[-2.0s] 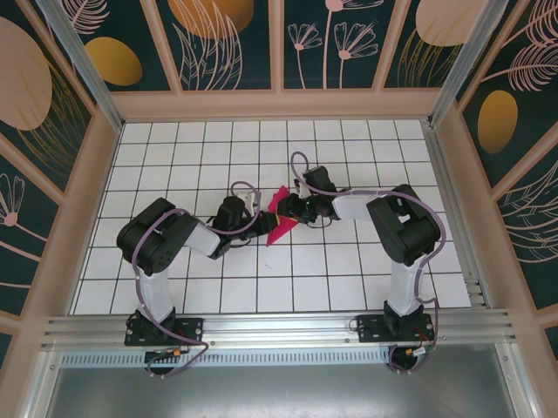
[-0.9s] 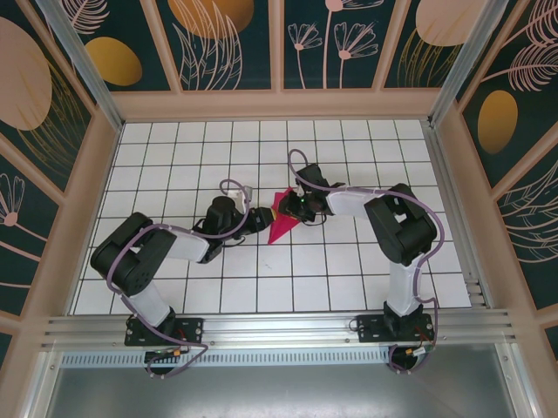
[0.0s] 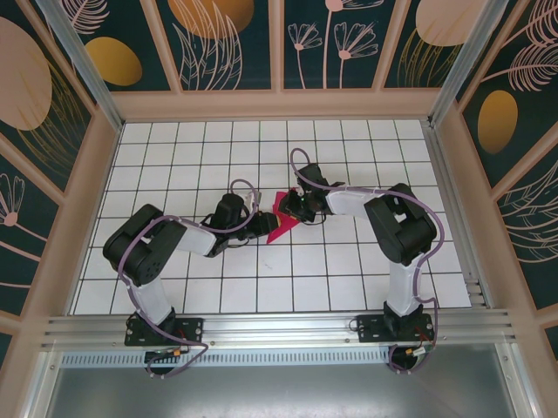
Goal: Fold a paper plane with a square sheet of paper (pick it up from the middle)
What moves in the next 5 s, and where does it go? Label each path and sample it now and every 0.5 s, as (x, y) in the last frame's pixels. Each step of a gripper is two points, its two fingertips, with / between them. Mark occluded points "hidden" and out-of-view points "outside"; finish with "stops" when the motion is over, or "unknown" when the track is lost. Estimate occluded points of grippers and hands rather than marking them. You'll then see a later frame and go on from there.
robot's right gripper: (283, 211)/(290, 214) (283, 211)/(290, 214) (284, 212)/(290, 215) (284, 212)/(290, 215) (284, 212)/(290, 214) (285, 196)/(294, 200) (283, 203)/(285, 204) (282, 215)/(282, 215) stops

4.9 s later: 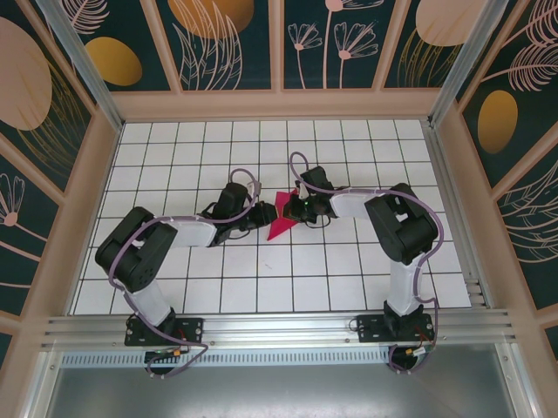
robot's left gripper: (275, 214)/(278, 213) (276, 225)/(279, 224) stops
robot's right gripper: (285, 215)/(285, 215) (285, 215)/(285, 215) (285, 215)/(285, 215) (279, 212)/(279, 212) (284, 213)/(284, 213) (290, 208)/(290, 208) (298, 192)/(298, 192) (285, 206)/(285, 206) (291, 203)/(291, 203) (293, 196)/(293, 196) (296, 189)/(296, 189)

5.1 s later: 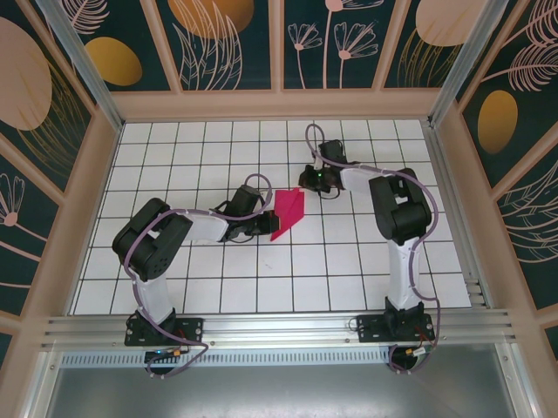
robot's right gripper: (301, 183)/(301, 183) (295, 187)/(295, 187) (285, 210)/(285, 210) stops

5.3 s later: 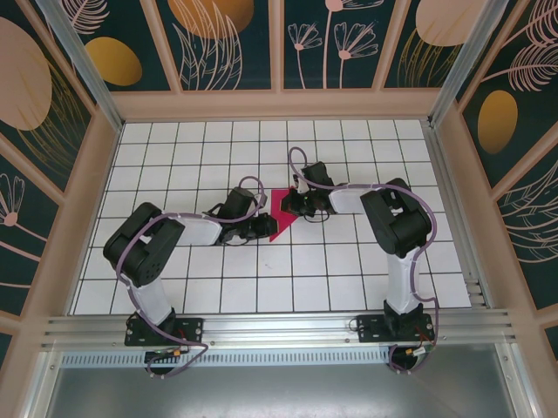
robot's left gripper: (275, 229)/(278, 229) (275, 232)/(277, 232) (275, 234)/(276, 233) (272, 237)/(273, 237) (270, 244)/(272, 244) (275, 225)/(277, 225) (277, 228)/(278, 228) (270, 240)/(270, 240) (275, 226)/(276, 226) (273, 231)/(273, 231) (273, 231)/(273, 231)
robot's right gripper: (282, 209)/(282, 209) (282, 209)/(282, 209) (282, 209)/(282, 209) (282, 209)/(282, 209) (282, 209)/(282, 209) (282, 209)/(282, 209) (281, 209)/(281, 209) (282, 209)/(282, 209) (281, 209)/(281, 209) (281, 208)/(281, 208) (276, 219)/(276, 219)

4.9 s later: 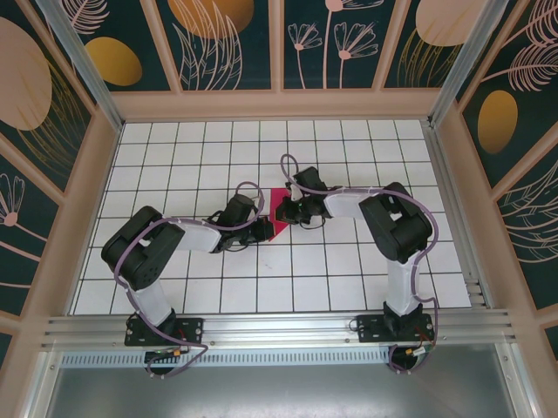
robot's left gripper: (272, 231)/(273, 231) (272, 231)/(273, 231) (272, 231)/(273, 231) (272, 232)/(273, 231) (271, 232)/(273, 232) (252, 207)/(273, 203) (223, 211)/(248, 203) (222, 213)/(246, 204) (222, 215)/(246, 205) (230, 216)/(250, 206) (242, 214)/(255, 204)
robot's right gripper: (277, 218)/(277, 218) (277, 219)/(277, 219) (280, 211)/(280, 211) (292, 192)/(292, 192) (305, 174)/(310, 175) (294, 190)/(308, 195) (284, 200)/(293, 204) (281, 197)/(289, 200) (284, 198)/(292, 202) (278, 196)/(281, 198) (276, 187)/(276, 187)

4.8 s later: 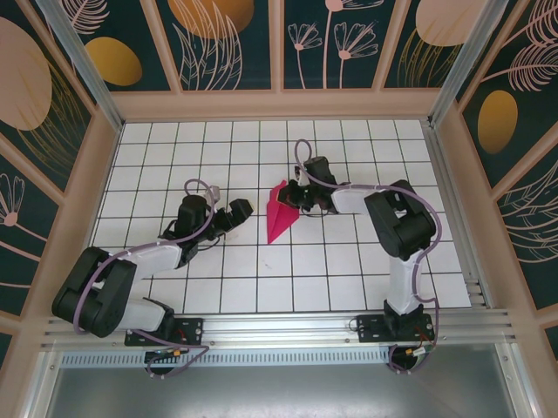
red folded paper: (282, 210) (275, 202) (269, 194) (264, 188) (261, 187) (231, 177) (226, 188) (231, 198) (233, 200) stops
robot's left gripper: (235, 218)/(252, 207) (248, 207)/(258, 199) (253, 203)/(259, 197) (256, 198)/(257, 196) (256, 199)/(256, 199) (233, 182)/(234, 182) (215, 194)/(217, 194) (227, 205)/(236, 207) (214, 189)/(241, 186) (177, 212)/(202, 197) (177, 214)/(200, 198)
robot's right gripper: (278, 198)/(278, 198) (271, 176)/(271, 176) (264, 175)/(264, 175) (262, 176)/(262, 176) (266, 174)/(271, 178) (307, 166)/(327, 173) (317, 169)/(341, 178) (320, 170)/(344, 180) (284, 182)/(306, 186) (225, 202)/(231, 202) (226, 213)/(231, 213)

